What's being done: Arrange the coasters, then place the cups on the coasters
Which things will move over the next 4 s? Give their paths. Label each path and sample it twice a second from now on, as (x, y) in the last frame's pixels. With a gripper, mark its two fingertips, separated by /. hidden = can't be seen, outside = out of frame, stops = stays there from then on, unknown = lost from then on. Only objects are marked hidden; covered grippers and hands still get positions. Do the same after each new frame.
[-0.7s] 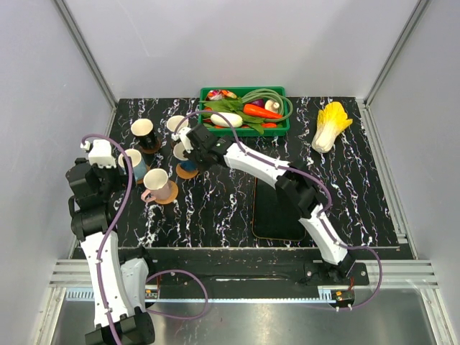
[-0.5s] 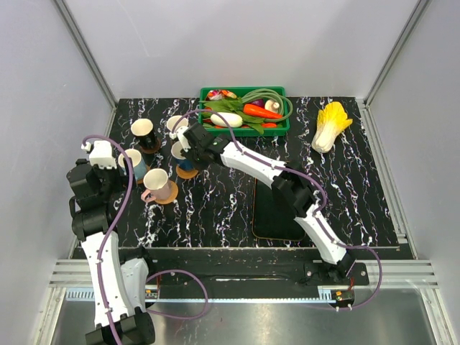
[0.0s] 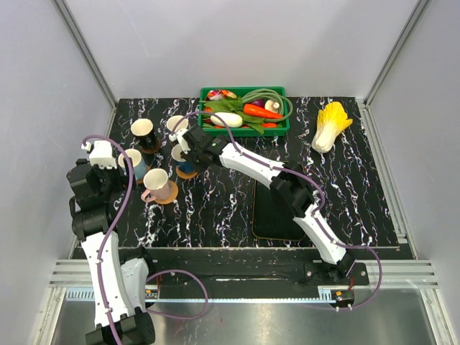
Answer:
robot's left gripper: (103, 171)/(132, 170) (103, 170)/(132, 170) (103, 170)/(132, 170) (103, 170)/(132, 169) (104, 170)/(133, 170) (104, 170)/(133, 169) (106, 170)/(134, 170) (110, 164)/(138, 166) (104, 146)/(133, 149)
robot's right gripper: (196, 170)/(198, 168) (195, 172)/(197, 169) (195, 171)/(197, 169) (195, 171)/(197, 169) (194, 172)/(198, 167) (193, 179)/(204, 165) (208, 176)/(221, 156) (282, 136)/(307, 122) (340, 135)/(375, 131)

